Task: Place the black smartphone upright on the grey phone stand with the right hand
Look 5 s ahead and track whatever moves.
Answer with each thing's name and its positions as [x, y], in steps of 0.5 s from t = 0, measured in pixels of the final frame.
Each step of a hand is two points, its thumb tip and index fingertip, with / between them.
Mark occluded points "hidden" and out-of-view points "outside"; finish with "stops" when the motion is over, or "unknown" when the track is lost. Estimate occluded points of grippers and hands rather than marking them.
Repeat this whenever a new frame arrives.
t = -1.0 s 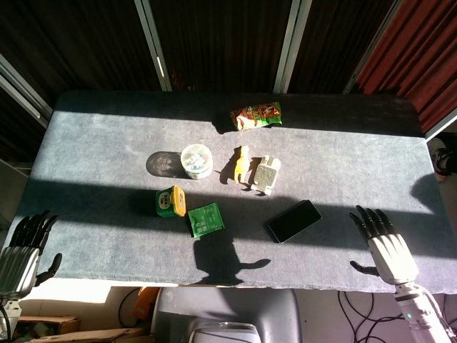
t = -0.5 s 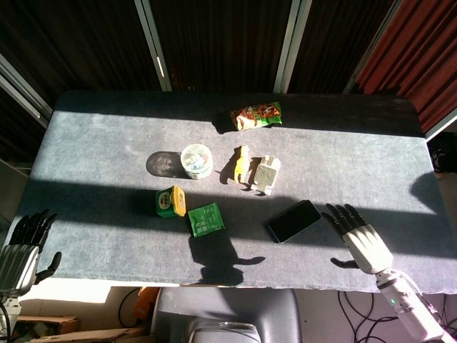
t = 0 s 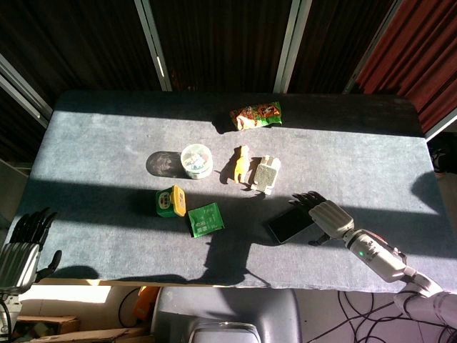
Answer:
black smartphone: [294, 222] [294, 222] [295, 222] [296, 221] [297, 220] [298, 217] [300, 199] [297, 168] [278, 158] [268, 164] [267, 168]
left robot hand: [59, 252]/[56, 213] [58, 250]/[54, 212] [58, 250]/[55, 212] [57, 251]/[54, 212] [55, 251]/[52, 212] [54, 252]/[52, 213] [54, 251]/[51, 213] [50, 250]/[44, 212] [46, 249]/[38, 210] [47, 249]/[39, 210] [48, 250]/[42, 210]
right robot hand: [309, 242]/[289, 202] [301, 239]/[286, 208] [296, 238]/[284, 210] [296, 236]/[286, 209] [296, 235]/[288, 207] [297, 232]/[289, 205] [300, 216]/[289, 190] [299, 189]/[275, 169] [286, 172]/[255, 163] [281, 175]/[248, 165] [280, 178]/[248, 165]

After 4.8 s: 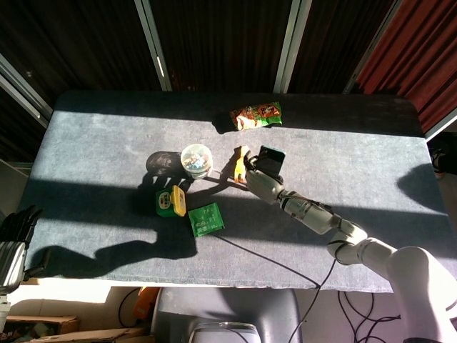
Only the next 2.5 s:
right robot hand: [281, 177]/[248, 165] [279, 180]/[248, 166] [279, 179]/[245, 169] [279, 178]/[240, 173] [272, 181]/[231, 171] [314, 220]/[306, 181]

